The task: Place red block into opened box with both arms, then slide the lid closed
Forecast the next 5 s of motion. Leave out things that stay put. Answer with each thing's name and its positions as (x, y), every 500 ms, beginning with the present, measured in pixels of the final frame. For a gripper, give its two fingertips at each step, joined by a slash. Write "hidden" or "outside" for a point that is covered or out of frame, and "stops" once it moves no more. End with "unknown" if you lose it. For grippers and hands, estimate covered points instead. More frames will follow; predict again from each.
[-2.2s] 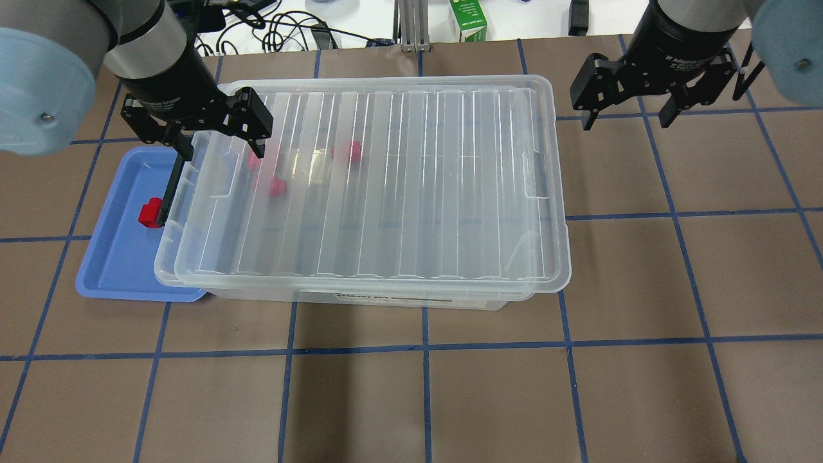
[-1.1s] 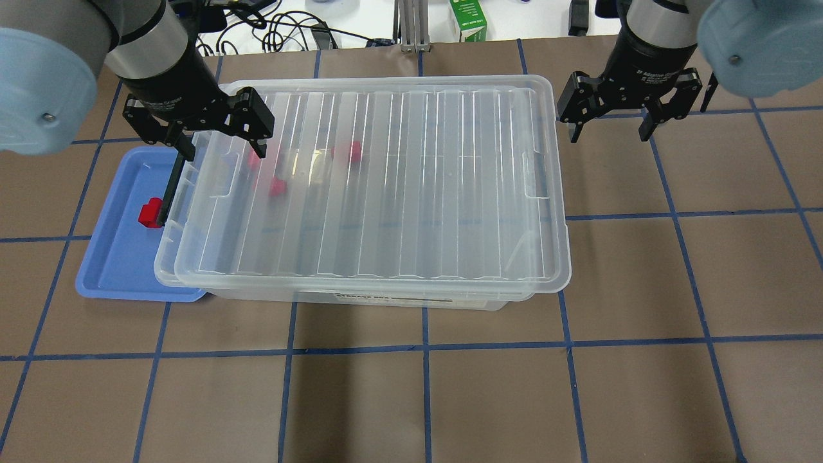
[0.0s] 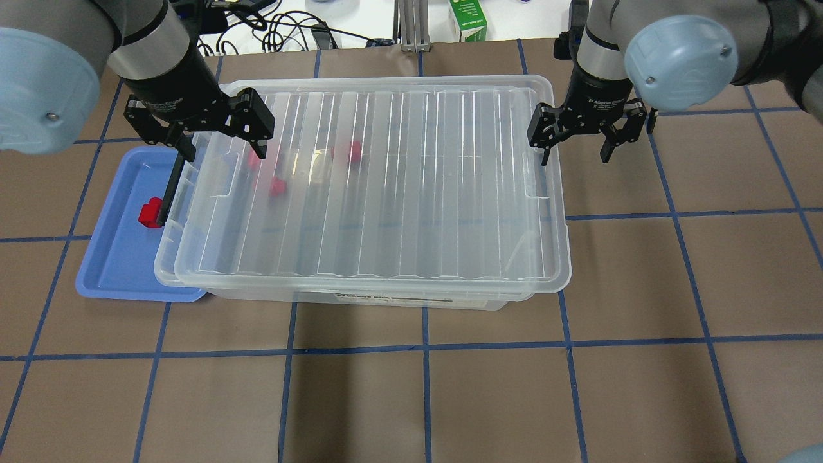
clear plastic lid: (377, 185) (377, 185) (377, 185) (387, 185) (400, 184) (413, 184) (428, 184) (444, 184) (459, 183) (472, 183) (484, 183)
robot's right gripper: (546, 160)/(602, 158) (545, 167)/(599, 164) (548, 174)/(602, 170) (552, 180)/(606, 177) (570, 177)/(624, 172) (586, 175)/(640, 170) (599, 174)/(653, 167) (613, 173)/(667, 164) (631, 172)/(685, 163) (641, 171)/(694, 162) (654, 171)/(707, 161)

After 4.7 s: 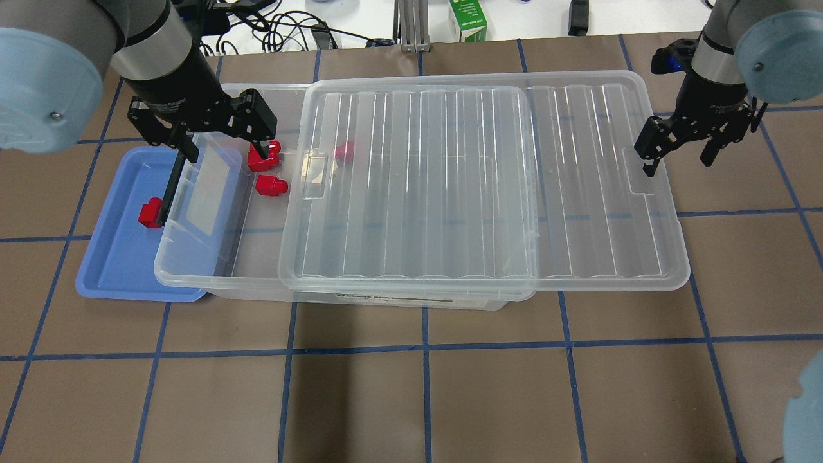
clear plastic lid: (480, 183) (485, 183) (489, 183) (497, 184) stops
robot's left gripper: (199, 157)/(263, 153) (199, 157)/(263, 153) (198, 156)/(263, 153) (196, 153)/(260, 150) (146, 152)/(210, 147) (89, 162)/(148, 159) (81, 170)/(128, 169) (105, 189)/(147, 189) (104, 203)/(145, 203) (120, 212)/(159, 210) (136, 218)/(170, 216)
robot's right gripper: (648, 171)/(701, 162) (655, 171)/(707, 161) (658, 171)/(710, 159) (666, 172)/(718, 159) (671, 162)/(724, 151) (682, 115)/(741, 103) (646, 95)/(712, 87) (624, 91)/(692, 84) (632, 96)/(704, 91) (616, 124)/(688, 124) (609, 143)/(680, 146)

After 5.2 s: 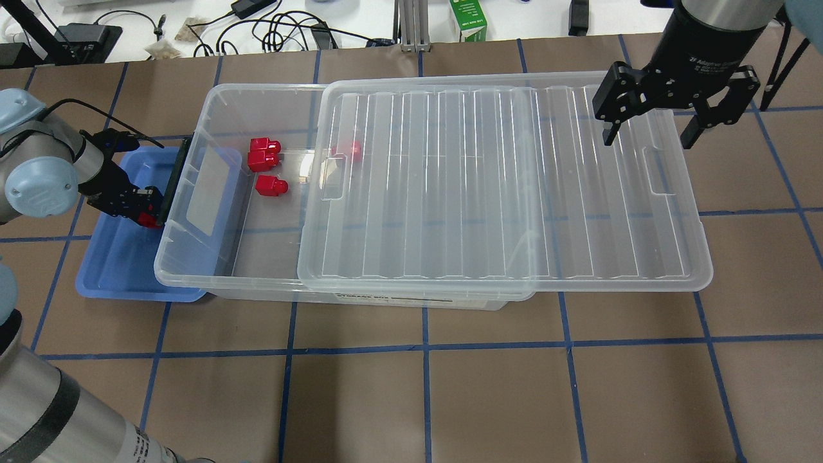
red block: (150, 213) (141, 203) (127, 161) (187, 145) (234, 175) (254, 199) (263, 211) (267, 218) (268, 221) stops
robot's left gripper: (142, 221)/(168, 219) (140, 211)/(154, 210) (117, 172)/(133, 171) (184, 149)/(202, 148) (231, 180)/(248, 180) (248, 205)/(265, 204) (257, 218)/(274, 217) (261, 225)/(278, 224) (244, 213)/(284, 209) (224, 189)/(276, 183) (194, 160)/(258, 157)
robot's right gripper: (609, 141)/(680, 145) (609, 137)/(681, 140) (611, 138)/(682, 140) (611, 140)/(683, 143) (613, 142)/(684, 144) (613, 142)/(685, 144) (613, 142)/(685, 144) (614, 143)/(685, 145) (614, 143)/(685, 145) (616, 143)/(687, 145) (652, 137)/(722, 145)

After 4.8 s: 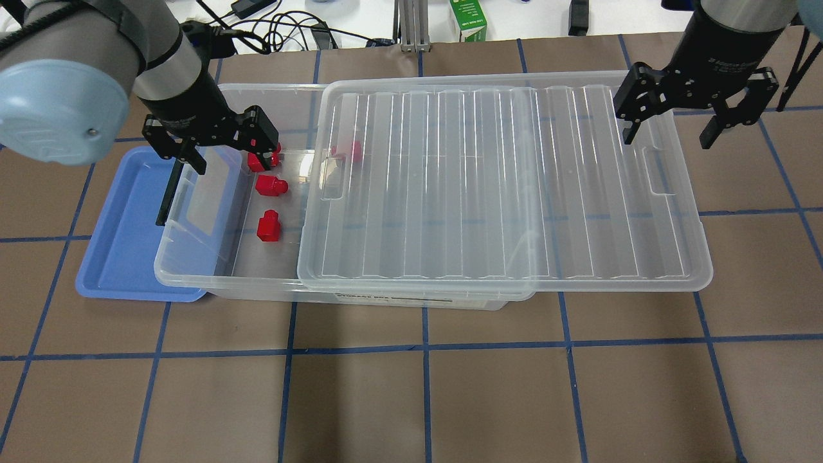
clear plastic lid: (499, 184) (499, 184) (499, 184) (499, 184) (498, 184) (487, 184) (463, 184) (439, 185) (415, 186) (392, 186) (380, 186)
robot's left gripper: (207, 170)/(266, 165) (180, 150)/(247, 146) (173, 142)/(241, 138) (167, 145)/(236, 140) (167, 152)/(236, 148) (168, 156)/(237, 151) stops
robot's right gripper: (626, 140)/(697, 144) (693, 127)/(760, 137) (706, 142)/(771, 145) (696, 172)/(758, 173) (693, 176)/(754, 176) (683, 175)/(742, 173) (659, 172)/(717, 166) (624, 165)/(679, 154) (602, 164)/(656, 151) (580, 166)/(632, 151) (565, 167)/(616, 151)

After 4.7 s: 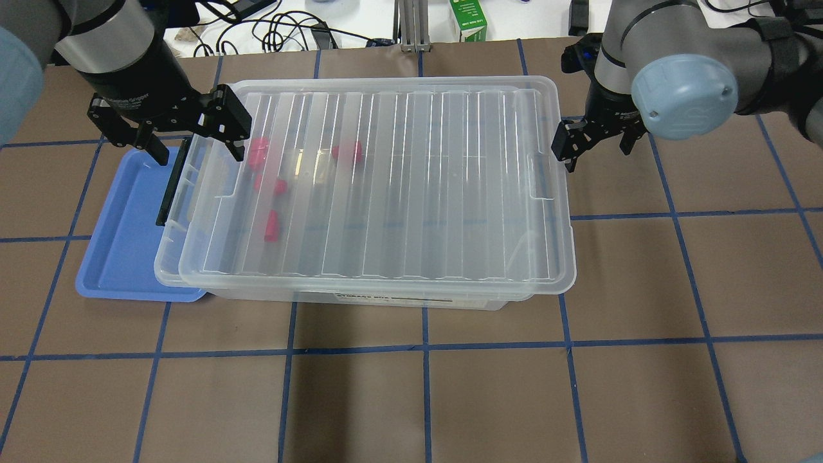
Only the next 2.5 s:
robot's right gripper: (573, 167)/(624, 151) (564, 166)/(615, 151) (563, 159)/(614, 144) (587, 117)/(645, 103) (589, 103)/(655, 106) (565, 132)/(634, 139)

